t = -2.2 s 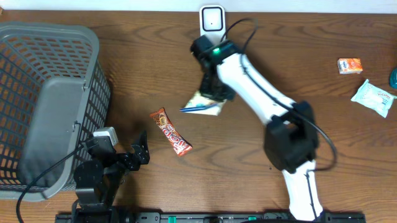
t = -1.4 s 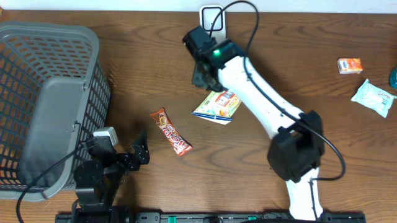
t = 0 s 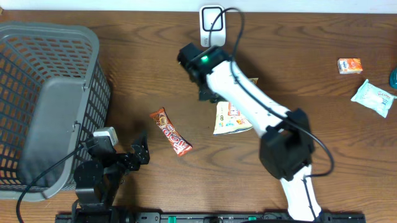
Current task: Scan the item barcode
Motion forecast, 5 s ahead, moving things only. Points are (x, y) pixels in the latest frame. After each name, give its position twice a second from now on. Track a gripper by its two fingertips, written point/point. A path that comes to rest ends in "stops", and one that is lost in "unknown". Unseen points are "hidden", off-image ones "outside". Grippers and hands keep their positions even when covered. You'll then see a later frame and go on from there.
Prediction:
white and yellow snack bag: (236, 106) (236, 106) (233, 108) (210, 113) (188, 106) (186, 104) (192, 101) (203, 101) (217, 101) (232, 102) (231, 103)
robot's right gripper: (215, 94)/(241, 95) (214, 104)/(235, 105) (236, 114)/(236, 114) (203, 117)/(203, 117) (188, 110)/(188, 110) (183, 109)/(183, 109) (187, 104)/(187, 104) (204, 95)/(204, 95) (230, 101)/(230, 101) (219, 99)/(228, 99) (228, 97)/(228, 97)

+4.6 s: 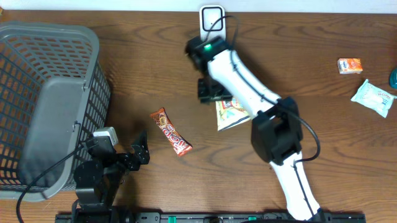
white and yellow snack bag: (231, 103) (231, 103) (231, 103) (231, 104) (233, 108) (233, 108) (233, 108) (233, 108) (234, 110) (229, 112) (215, 110)
robot's right gripper: (211, 103)/(226, 102) (235, 96)/(235, 96) (249, 125)/(249, 125) (251, 106)/(251, 106) (240, 122)/(240, 122) (235, 97)/(251, 98) (208, 98)/(238, 98) (213, 110)/(240, 107) (225, 129)/(248, 120) (237, 116)/(239, 115) (225, 130)/(226, 130)

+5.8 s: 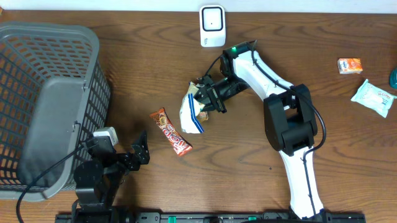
white and yellow snack bag: (193, 108) (200, 99) (217, 93) (237, 81) (231, 45) (217, 16) (213, 13) (238, 24) (299, 51) (358, 92) (382, 118)
robot's right gripper: (186, 110)/(187, 110) (189, 101)/(190, 101) (216, 94)/(216, 94) (235, 104)/(235, 105) (221, 52)/(222, 52) (212, 19)/(212, 19) (217, 14)/(217, 14) (213, 20)/(214, 20) (299, 45)/(299, 46) (361, 91)/(361, 91) (385, 108)/outside

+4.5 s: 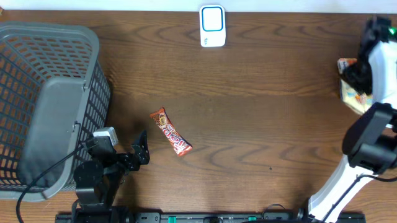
white and yellow snack bag: (358, 92) (382, 118) (386, 124) (389, 129) stops
red candy bar: (171, 132) (171, 132) (171, 132) (170, 132) (169, 132) (167, 133) (181, 130) (198, 127) (213, 127) (220, 139) (222, 145)
robot's right gripper: (361, 91)/(361, 91) (385, 108)/outside (356, 52)/(373, 81) (215, 89)/(242, 93) (171, 141)/(193, 129) (161, 149)/(177, 133) (169, 134)/(171, 133) (201, 125)/(201, 125) (212, 125)/(212, 125) (219, 141)/(219, 141) (220, 145)/(220, 145)

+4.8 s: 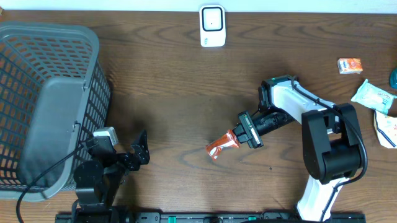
red candy bar: (223, 144) (222, 145) (216, 131) (219, 122) (221, 103) (211, 43) (221, 11) (225, 11) (237, 21) (242, 60) (253, 70)
robot's right gripper: (220, 144)/(220, 144) (220, 143)/(220, 143) (215, 130)/(215, 130) (219, 121)/(219, 121) (220, 110)/(220, 110) (211, 38)/(211, 38) (223, 5)/(223, 5) (219, 6)/(219, 6) (237, 29)/(237, 29) (311, 48)/(315, 51) (236, 54)/(260, 63)

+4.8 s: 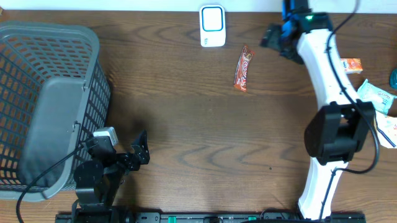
red candy bar: (243, 68) (265, 73) (287, 77) (335, 86) (344, 92) stops
robot's right gripper: (263, 44)/(288, 56) (233, 67)/(250, 73) (290, 80)/(290, 80) (344, 76)/(360, 89) (356, 33)/(383, 57) outside outside (373, 164)/outside (334, 127)/(376, 132) (310, 120)/(347, 121) (294, 122)/(326, 125)

